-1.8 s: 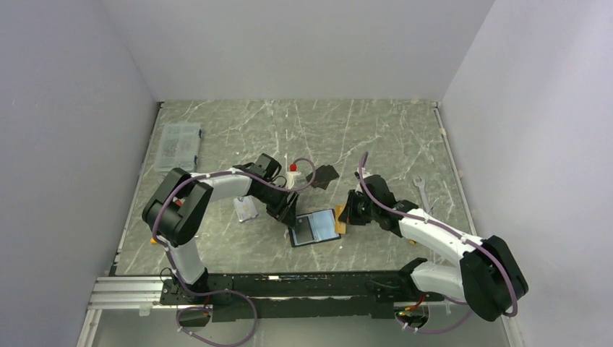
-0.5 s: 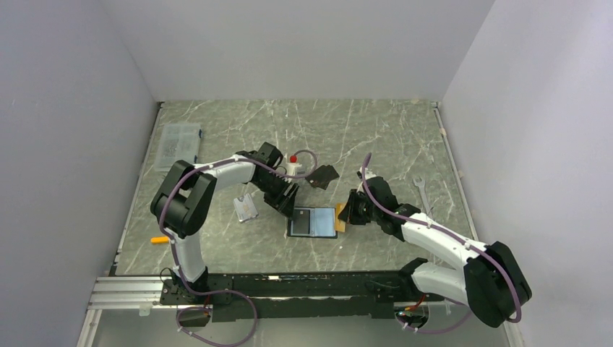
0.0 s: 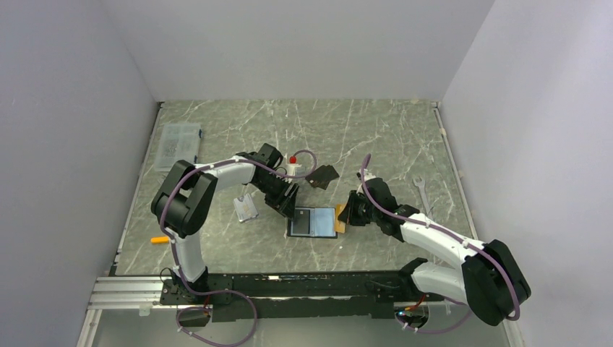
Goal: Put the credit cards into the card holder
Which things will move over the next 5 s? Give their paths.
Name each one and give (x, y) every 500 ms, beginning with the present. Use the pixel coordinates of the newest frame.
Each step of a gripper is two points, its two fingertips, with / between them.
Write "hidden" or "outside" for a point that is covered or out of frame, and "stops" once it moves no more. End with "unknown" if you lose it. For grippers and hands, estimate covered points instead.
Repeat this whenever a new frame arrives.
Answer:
orange credit card: (341, 219) (341, 220) (340, 220) (339, 220) (338, 217) (336, 216) (332, 216) (328, 215) (320, 214) stops
robot's right gripper: (339, 217)/(340, 217) (339, 218)/(339, 218) (338, 218)/(339, 218) (336, 219)/(336, 219) (336, 215)/(337, 215) (336, 213)/(336, 213) (332, 211)/(332, 211) (324, 212)/(324, 212) (318, 212)/(318, 212) (320, 214)/(320, 214) (317, 219)/(317, 219)

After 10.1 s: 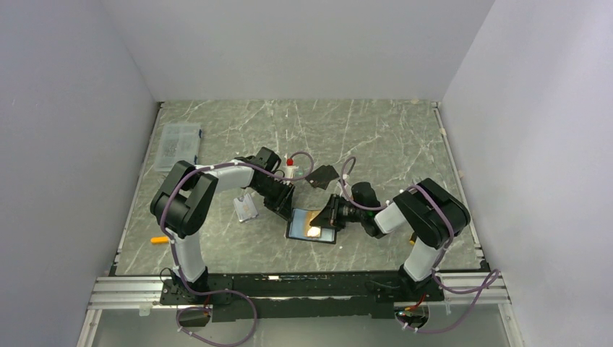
black card holder with blue sleeves: (311, 225) (313, 225) (315, 225) (318, 225) (321, 227) stops
robot's left gripper: (289, 219)/(292, 220) (289, 221)/(292, 222) (289, 222)/(291, 223) (289, 223)/(292, 224) (290, 223)/(293, 224) (291, 224)/(293, 224) (289, 223)/(291, 223) (283, 216)/(286, 216) (282, 212)/(284, 212) (282, 210)/(284, 211) (277, 200)/(289, 204)
robot's right gripper: (310, 223)/(312, 224) (301, 220)/(313, 223) (299, 222)/(316, 223) (307, 222)/(326, 224) (307, 226)/(329, 225) (308, 230)/(331, 229) (306, 230)/(329, 228) (302, 233)/(326, 228) (303, 233)/(322, 228) (305, 232)/(329, 226) (340, 226)/(366, 231)

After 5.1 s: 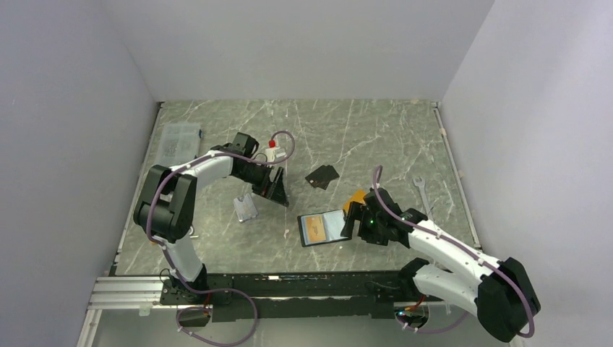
black card holder with blue sleeves: (324, 227) (320, 226) (319, 226) (319, 226) (319, 226) (319, 225) (319, 224) (317, 224) (315, 222) (316, 205) (310, 183)
orange credit card: (315, 228) (312, 227) (310, 227) (310, 227) (310, 227) (310, 227) (310, 227) (310, 226) (309, 224) (310, 209) (301, 186)
robot's left gripper: (278, 200)/(289, 204) (295, 213)/(301, 218) (299, 222)/(304, 227) (298, 222)/(302, 226) (297, 222)/(301, 226) (296, 222)/(301, 225) (296, 222)/(300, 225) (296, 221)/(299, 224) (294, 220)/(297, 223) (283, 199)/(289, 201) (283, 192)/(287, 194)
robot's right gripper: (342, 233)/(366, 239) (329, 225)/(346, 233) (332, 225)/(344, 232) (338, 217)/(348, 223) (340, 224)/(352, 230) (333, 222)/(343, 228) (331, 218)/(337, 223) (331, 215)/(337, 219) (326, 224)/(329, 225) (327, 203)/(328, 203) (320, 184)/(320, 183)

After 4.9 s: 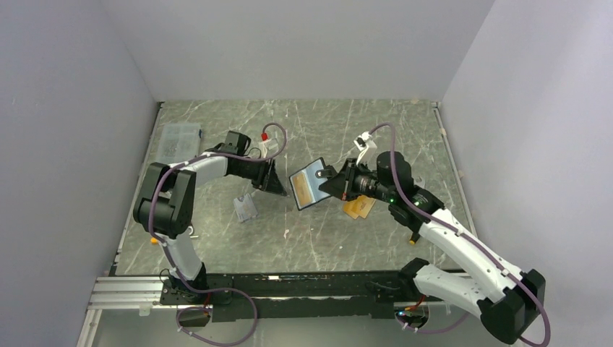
black card holder with blue sleeves: (310, 183) (305, 180) (301, 186) (302, 210) (303, 220) stops
robot's left gripper: (282, 191)/(286, 193) (292, 191)/(293, 193) (295, 194)/(296, 196) (289, 206)/(294, 208) (294, 210)/(299, 214) (295, 212)/(299, 218) (296, 213)/(300, 219) (296, 213)/(300, 220) (295, 213)/(299, 220) (289, 207)/(295, 217) (255, 139)/(271, 164)
robot's right gripper: (321, 186)/(321, 186) (314, 182)/(315, 182) (304, 191)/(305, 191) (303, 214)/(303, 214) (305, 219)/(312, 224) (309, 219)/(318, 221) (323, 220)/(333, 221) (320, 224)/(331, 223) (316, 216)/(327, 216) (322, 214)/(334, 215) (321, 204)/(340, 207)

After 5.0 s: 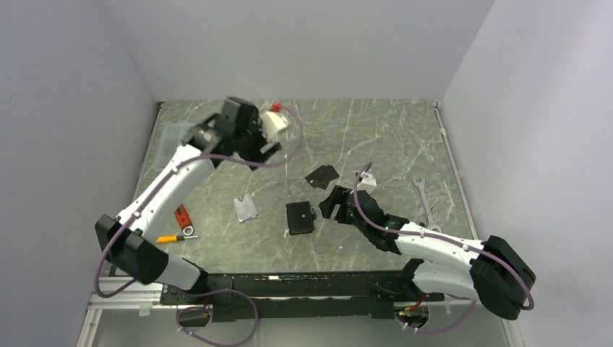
robot's left gripper: (250, 138)/(264, 159) (237, 167)/(238, 169) (269, 205)/(271, 210) (281, 211)/(282, 223) (293, 225)/(290, 236) (290, 228)/(288, 236) (292, 225)/(290, 234) (297, 221)/(295, 229) stops
robot's right gripper: (321, 203)/(340, 207) (329, 208)/(349, 217) (322, 200)/(337, 204) (301, 206)/(314, 207) (310, 210)/(316, 211) (315, 211)/(317, 211) (318, 209)/(320, 209) (318, 208)/(319, 208) (312, 208)/(313, 208) (307, 211)/(308, 211) (304, 211)/(305, 211)

